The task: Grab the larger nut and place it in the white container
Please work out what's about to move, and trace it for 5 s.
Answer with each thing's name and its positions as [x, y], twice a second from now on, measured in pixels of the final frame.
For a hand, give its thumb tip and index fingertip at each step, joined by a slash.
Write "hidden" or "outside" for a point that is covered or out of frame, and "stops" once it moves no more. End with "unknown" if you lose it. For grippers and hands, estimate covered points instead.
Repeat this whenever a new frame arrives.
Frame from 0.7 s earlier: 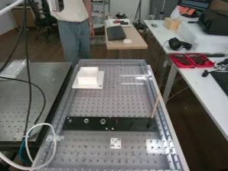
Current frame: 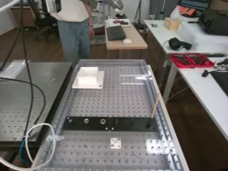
five-fingered robot hand: outside outside outside outside outside [82, 97]/[85, 113] [83, 102]/[84, 117] [86, 110]/[85, 121] [86, 114]/[87, 123] [86, 116]/[87, 124] [86, 117]/[87, 125]

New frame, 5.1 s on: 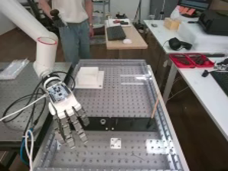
five-fingered robot hand: [85, 118]/[87, 125] [85, 118]/[87, 125] [85, 119]/[86, 126] [87, 116]/[88, 123] [93, 104]/[96, 109] [103, 83]/[108, 84] [104, 66]/[109, 65] [95, 62]/[100, 59] [92, 64]/[97, 63] [93, 64]/[99, 64] [103, 49]/[113, 47]

